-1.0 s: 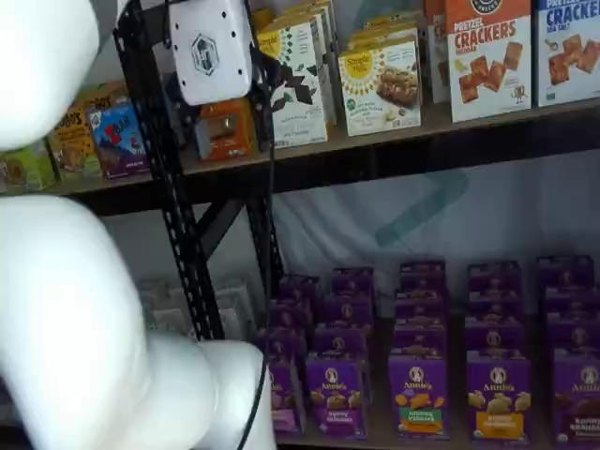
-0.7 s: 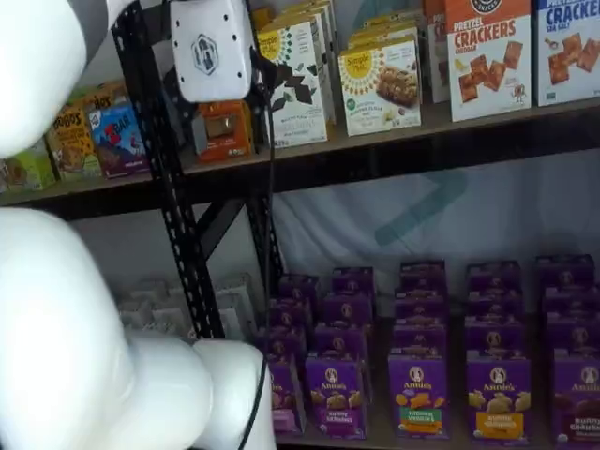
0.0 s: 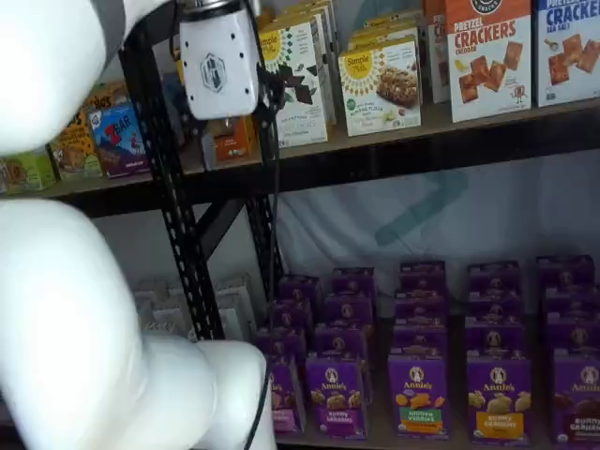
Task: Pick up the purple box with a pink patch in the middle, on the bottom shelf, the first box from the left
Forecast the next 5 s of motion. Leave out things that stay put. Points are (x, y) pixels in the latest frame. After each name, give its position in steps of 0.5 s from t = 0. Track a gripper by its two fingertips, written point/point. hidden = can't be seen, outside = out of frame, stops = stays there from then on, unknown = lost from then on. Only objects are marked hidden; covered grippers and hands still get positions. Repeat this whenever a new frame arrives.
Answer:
gripper: (212, 161)/(265, 158) (214, 189)/(264, 187) (220, 224)/(268, 224) (235, 265)/(281, 265) (249, 301)/(293, 301) (262, 334)/(306, 334) (259, 354)/(301, 358) (258, 370)/(299, 374) (262, 378)/(301, 382) (261, 376)/(299, 379) (259, 364)/(296, 368)

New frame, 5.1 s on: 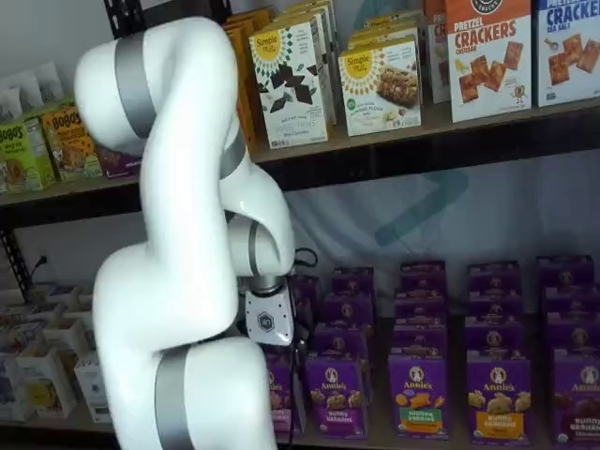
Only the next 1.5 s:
gripper: (260, 361)/(296, 365) (264, 355)/(298, 358) (260, 350)/(292, 354) (258, 349)/(289, 352)

